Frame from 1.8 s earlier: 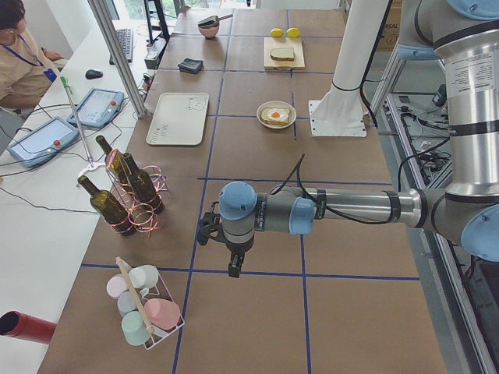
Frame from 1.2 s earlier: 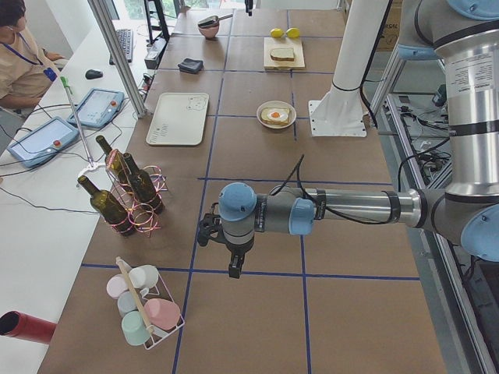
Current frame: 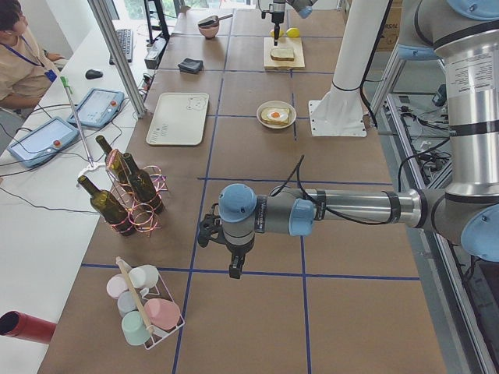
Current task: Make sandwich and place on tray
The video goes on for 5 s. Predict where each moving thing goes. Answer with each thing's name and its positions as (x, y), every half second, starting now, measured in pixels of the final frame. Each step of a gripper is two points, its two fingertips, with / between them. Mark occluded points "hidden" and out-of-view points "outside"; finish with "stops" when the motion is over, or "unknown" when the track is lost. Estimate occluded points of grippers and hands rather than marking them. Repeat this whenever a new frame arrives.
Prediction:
plain bread slice: (282, 54) (282, 54) (282, 54) (282, 53) (281, 52) (278, 61) (275, 77) (271, 93) (270, 103) (272, 109) (272, 111)
robot's right gripper: (277, 50)/(276, 47) (279, 53)/(279, 50) (280, 55)/(279, 52) (279, 54)/(279, 54) (280, 52)/(280, 51) (274, 45)/(274, 45) (263, 57)/(263, 57) (267, 85)/(267, 85) (271, 104)/(271, 104) (272, 106)/(272, 106) (265, 100)/(265, 99)

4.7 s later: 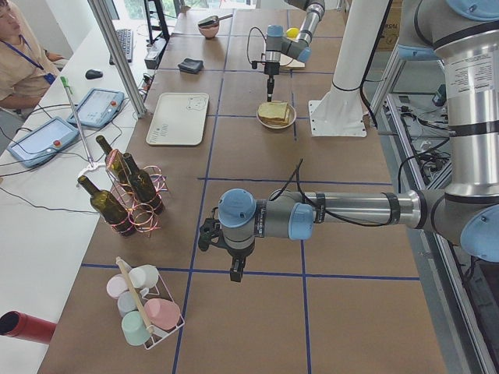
robot's left gripper: (239, 275)/(245, 248) (235, 270)/(242, 243) (217, 250)/(227, 224) (191, 224)/(207, 202) (211, 174)/(224, 156) (245, 139)/(252, 122) (267, 131)/(268, 120) (269, 134)/(270, 124) (271, 132)/(271, 126) (271, 131)/(271, 128) (271, 127)/(271, 126)
robot's right gripper: (271, 106)/(271, 106) (259, 95)/(261, 92) (245, 73)/(246, 67) (243, 40)/(240, 33) (251, 19)/(249, 13) (260, 15)/(257, 8) stops

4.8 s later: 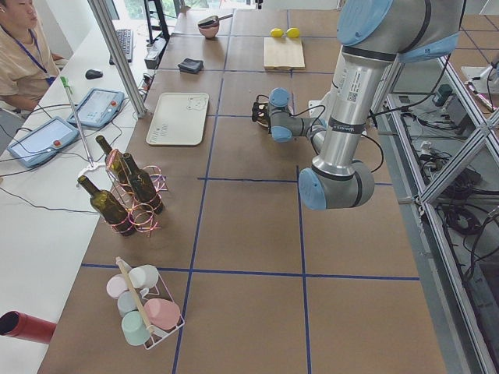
plain bread slice: hidden hidden (239, 105) (212, 106) (185, 108) (175, 109) stops
round white plate: (276, 115) (262, 111) (243, 109) (217, 110) (190, 112) (179, 113) stops
bread slice with fried egg: hidden hidden (243, 110) (216, 111) (189, 112) (179, 113) stops
robot's left gripper: (271, 128)/(271, 128) (266, 124)/(266, 123) (242, 120)/(242, 119) (209, 116)/(209, 115) (186, 118)/(186, 118) (180, 128)/(180, 125) (179, 131)/(182, 118) (182, 132)/(187, 116) (192, 144)/(200, 128) (193, 194)/(206, 175) (213, 253)/(224, 229)

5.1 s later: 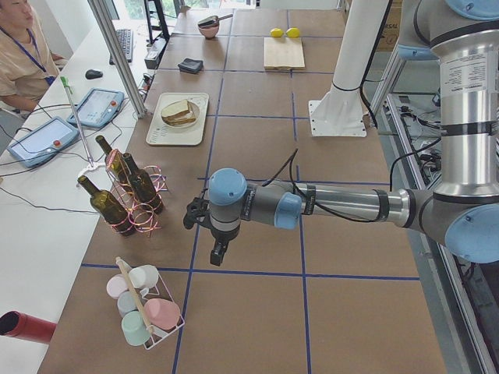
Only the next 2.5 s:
robot's left gripper: (220, 261)/(230, 235) (244, 282)/(251, 254) (240, 277)/(249, 250) stops

